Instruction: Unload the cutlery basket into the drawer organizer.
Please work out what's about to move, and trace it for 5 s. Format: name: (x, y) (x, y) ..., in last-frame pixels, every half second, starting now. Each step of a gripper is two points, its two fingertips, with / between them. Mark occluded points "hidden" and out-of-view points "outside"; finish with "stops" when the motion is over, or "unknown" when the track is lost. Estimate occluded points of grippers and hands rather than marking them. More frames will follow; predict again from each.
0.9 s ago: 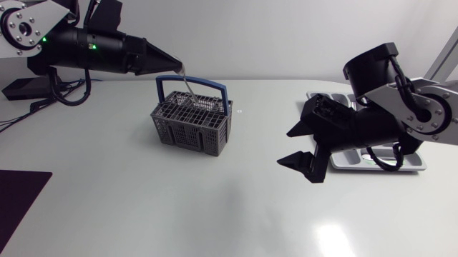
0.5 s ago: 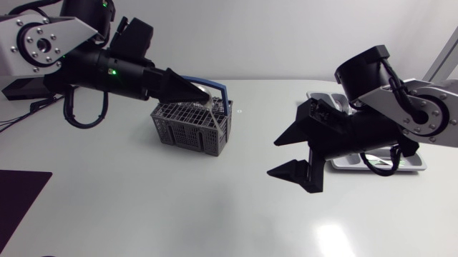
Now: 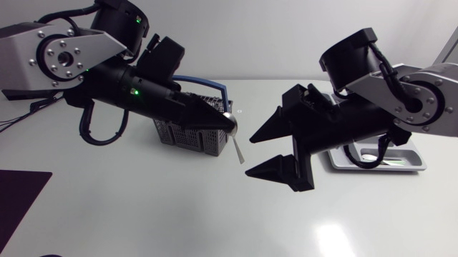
small metal spoon: (234, 138) (240, 146) (254, 147) (268, 147) (290, 146) (344, 143) (380, 148) (382, 156) stops
robot's left gripper: (233, 133)/(233, 134) (240, 142)/(240, 142) (240, 145)/(240, 145) (220, 126)/(232, 132) (182, 102)/(206, 105) (162, 100)/(188, 107) (142, 99)/(171, 109) (133, 106)/(162, 117) (123, 106)/(153, 117) (105, 111)/(137, 122) (87, 119)/(121, 129)
robot's right gripper: (244, 178)/(250, 143) (236, 163)/(239, 144) (233, 156)/(234, 154) (238, 155)/(238, 155) (286, 151)/(286, 151) (340, 146)/(340, 146) (377, 152)/(377, 152) (388, 158)/(391, 151) (386, 156)/(402, 133) (384, 141)/(412, 120) (378, 138)/(412, 120)

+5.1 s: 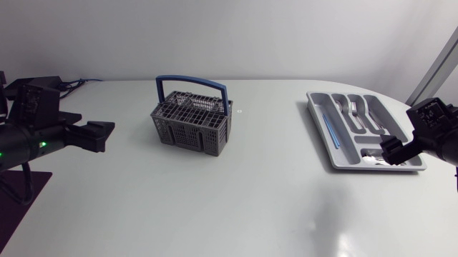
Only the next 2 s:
robot's left gripper: (84, 121)/(118, 130) (68, 123)/(106, 132) (60, 128)/(100, 137) (57, 147)/(98, 153) (61, 161)/(100, 163)
robot's right gripper: (378, 139)/(412, 120) (373, 141)/(412, 124) (379, 138)/(424, 125) (379, 147)/(429, 135) (376, 151)/(427, 144)

